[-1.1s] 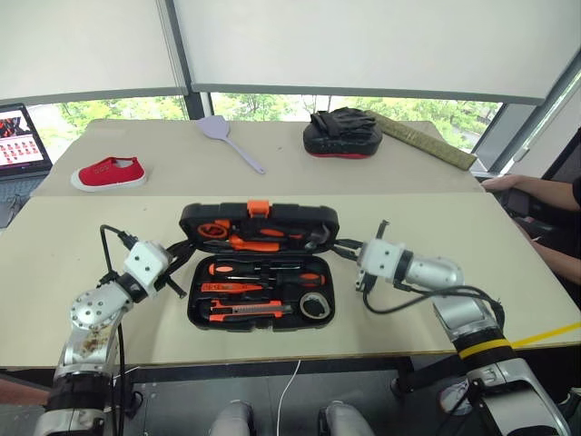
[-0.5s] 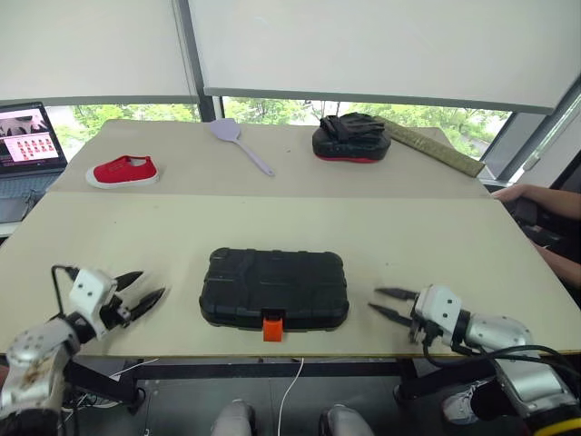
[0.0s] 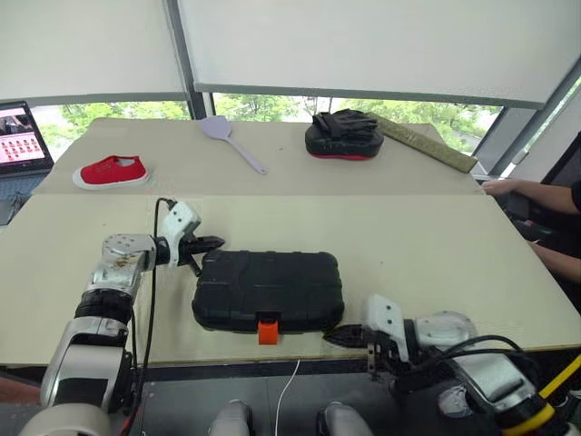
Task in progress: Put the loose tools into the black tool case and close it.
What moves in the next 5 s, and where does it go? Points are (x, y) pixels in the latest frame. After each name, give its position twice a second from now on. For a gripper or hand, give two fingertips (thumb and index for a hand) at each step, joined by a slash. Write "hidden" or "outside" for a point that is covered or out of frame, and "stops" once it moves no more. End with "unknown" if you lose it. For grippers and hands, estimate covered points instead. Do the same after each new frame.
black tool case with orange latch: (268, 292) (269, 267) (271, 267) (273, 267) (274, 267) (274, 267) (273, 267) (268, 267) (264, 267) (256, 268) (255, 268)
left gripper: (224, 240)/(224, 243) (202, 271)/(202, 275) (237, 264)/(237, 268) (273, 258)/(273, 260) (290, 254)/(290, 256) (292, 254)/(292, 256) (291, 254)/(291, 256) (288, 255)/(288, 257) stops
right gripper: (323, 334)/(322, 338) (326, 265)/(325, 268) (319, 274)/(318, 276) (312, 282)/(311, 285) (307, 289)/(307, 291) (310, 295)/(310, 297) (316, 302)/(316, 304) (307, 293)/(307, 296) (298, 284)/(298, 287) (289, 284)/(289, 287) (283, 289)/(283, 291)
human hand: (488, 193)/(482, 186) (484, 176)/(482, 183) (507, 209)/(507, 217) (530, 242)/(533, 251) (539, 257)/(547, 270) (537, 254)/(548, 271) (531, 248)/(544, 267) (523, 244)/(537, 264) (516, 241)/(529, 260) (506, 236)/(520, 255) (506, 235)/(519, 253)

